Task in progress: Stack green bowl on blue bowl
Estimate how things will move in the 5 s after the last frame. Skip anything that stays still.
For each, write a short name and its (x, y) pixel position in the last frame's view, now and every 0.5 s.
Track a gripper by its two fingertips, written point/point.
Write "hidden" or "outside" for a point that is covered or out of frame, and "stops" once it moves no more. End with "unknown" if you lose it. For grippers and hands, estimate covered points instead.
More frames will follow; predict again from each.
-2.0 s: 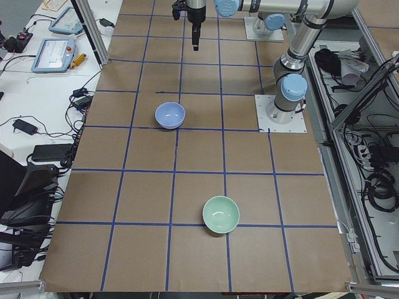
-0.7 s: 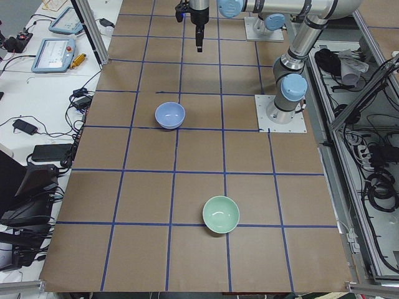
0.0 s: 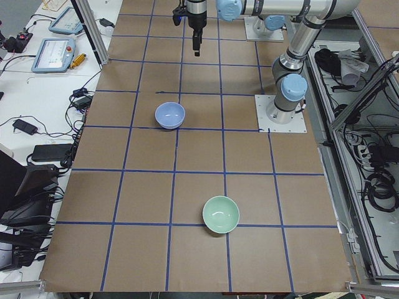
robot's left gripper: (198, 57)/(200, 45) (191, 73)/(197, 61) (191, 97)/(200, 83) (198, 125)/(210, 109) (204, 156)/(220, 143) (212, 175)/(230, 164) (220, 189)/(239, 179) (222, 204)/(240, 196) (225, 210)/(244, 204) (225, 212)/(243, 206) (225, 213)/(242, 207)

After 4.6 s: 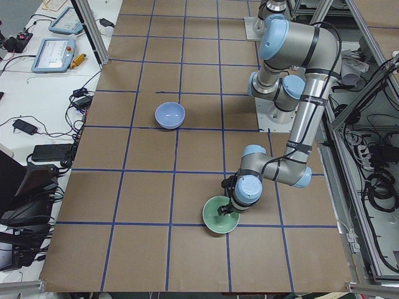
green bowl: (221, 214) (220, 215) (220, 215) (217, 214) (213, 212) (192, 190) (167, 165) (153, 137) (153, 115) (160, 101) (163, 105)
robot's left gripper: (225, 213)/(243, 206) (226, 213)/(241, 208) (232, 212)/(234, 211) (232, 212)/(234, 211) (229, 209)/(230, 209) (219, 201)/(220, 200) (188, 171)/(189, 171) (166, 133)/(167, 133) (169, 110)/(170, 109) (174, 97)/(175, 97) (175, 100)/(176, 99)

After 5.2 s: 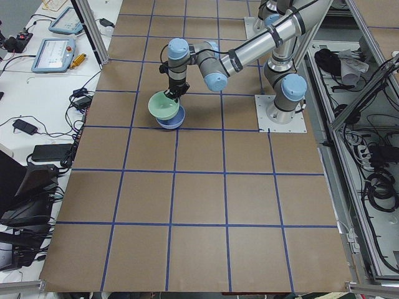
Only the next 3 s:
green bowl: (164, 106) (168, 113) stops
robot's left gripper: (176, 101)/(177, 101) (178, 104)/(179, 104) (175, 104)/(183, 98) (174, 89)/(183, 78) (177, 72)/(181, 59) (187, 58)/(188, 46) (195, 51)/(196, 39)

